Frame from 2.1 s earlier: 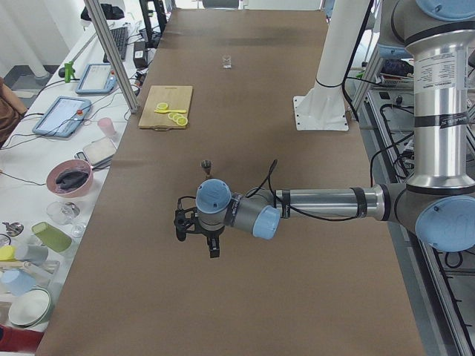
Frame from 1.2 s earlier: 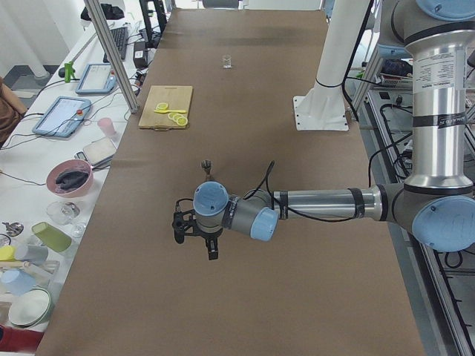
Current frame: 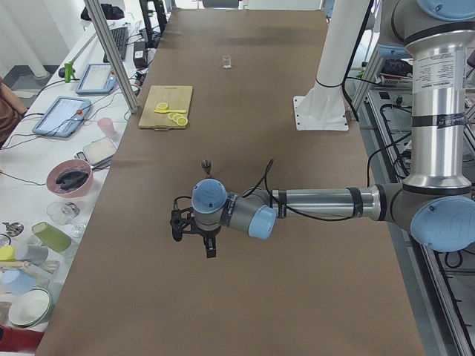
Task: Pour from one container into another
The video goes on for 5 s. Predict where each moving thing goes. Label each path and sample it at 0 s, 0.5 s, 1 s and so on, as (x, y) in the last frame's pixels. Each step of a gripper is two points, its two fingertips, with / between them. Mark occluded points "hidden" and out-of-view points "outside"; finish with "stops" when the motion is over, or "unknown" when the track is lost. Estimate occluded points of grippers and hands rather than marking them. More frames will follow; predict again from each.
robot's right gripper: (241, 4)/outside (241, 4)/outside (241, 6)/(242, 0) (239, 6)/(240, 1) (235, 7)/(234, 2) (231, 8)/(228, 4) (230, 8)/(226, 5) (230, 8)/(225, 5) (230, 10)/(223, 6) (227, 10)/(222, 4) (229, 14)/(226, 9)

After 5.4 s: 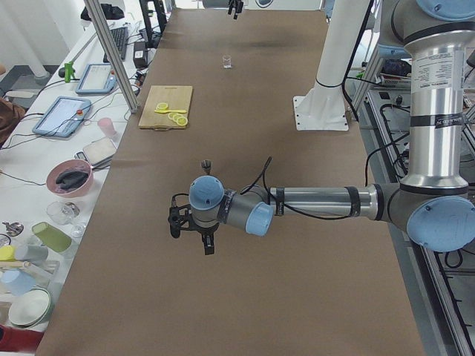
robot's left gripper: (209, 248)/(206, 223) (213, 231)/(208, 207) (214, 204)/(210, 181) (215, 176)/(207, 155) (231, 151)/(224, 133) (236, 143)/(230, 126) (239, 149)/(234, 132) (245, 162)/(244, 145) (246, 160)/(246, 145) (238, 163)/(239, 149) (235, 170)/(234, 155)
robot's right gripper: (235, 22)/(230, 17) (243, 32)/(236, 28) (246, 36)/(237, 33) (247, 37)/(237, 34) (247, 37)/(236, 35) (244, 39)/(233, 36) (246, 37)/(234, 35) (248, 36)/(235, 34) (241, 36)/(229, 32) (237, 41)/(225, 36) (236, 47)/(224, 43)

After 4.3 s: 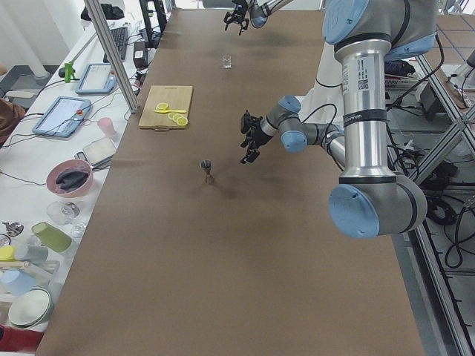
robot's left gripper: (241, 163)/(242, 148) (237, 168)/(237, 154) (230, 169)/(229, 154) (225, 171)/(224, 157) (221, 176)/(220, 161) (217, 177)/(216, 162) (213, 176)/(212, 162) (208, 179)/(207, 165) (205, 176)/(203, 163) (205, 179)/(203, 166) (205, 181)/(203, 168)
robot's right gripper: (239, 38)/(226, 33) (236, 45)/(224, 40) (238, 50)/(225, 46) (239, 54)/(227, 51) (237, 57)/(225, 53) (235, 56)/(222, 52) (235, 55)/(222, 51) (236, 57)/(224, 52) (236, 58)/(224, 54) (235, 61)/(223, 57) (234, 63)/(222, 59)

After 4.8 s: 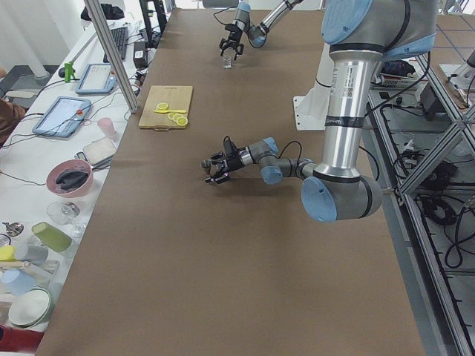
steel jigger: (208, 172) (208, 172) (208, 172) (207, 169) (204, 155) (201, 137) (202, 123) (205, 111) (207, 99) (211, 95) (216, 95)
robot's left gripper: (205, 181)/(203, 167) (205, 181)/(203, 169) (204, 179)/(202, 172) (202, 175)/(202, 172) (200, 165)/(200, 162) (198, 147)/(199, 145) (193, 119)/(195, 117) (199, 104)/(201, 102) (202, 99)/(203, 97) (204, 97)/(206, 95) (209, 100)/(211, 98)

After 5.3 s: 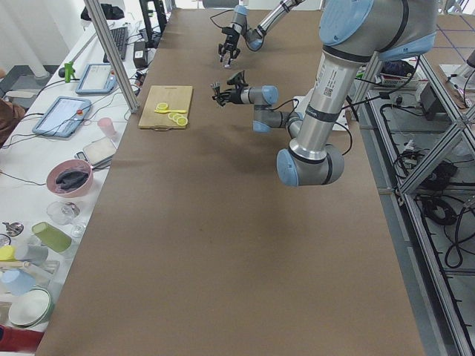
steel jigger: (218, 94) (221, 92) (225, 90) (231, 86) (235, 82) stops
small clear glass cup: (226, 61) (224, 57) (223, 53) (220, 51) (220, 49) (221, 47) (223, 46) (225, 46) (227, 47) (229, 50) (231, 53)
robot's left gripper: (213, 98)/(215, 96) (217, 95)/(219, 93) (220, 92)/(223, 91) (228, 88)/(231, 87) (232, 82)/(235, 81) stops
robot's right gripper: (229, 66)/(222, 64) (227, 63)/(220, 61) (224, 60)/(218, 58) (222, 58)/(215, 56) (223, 56)/(215, 54) (225, 54)/(218, 53) (228, 52)/(219, 51) (230, 51)/(221, 50) (231, 56)/(222, 55) (234, 63)/(225, 63) (236, 63)/(226, 62)

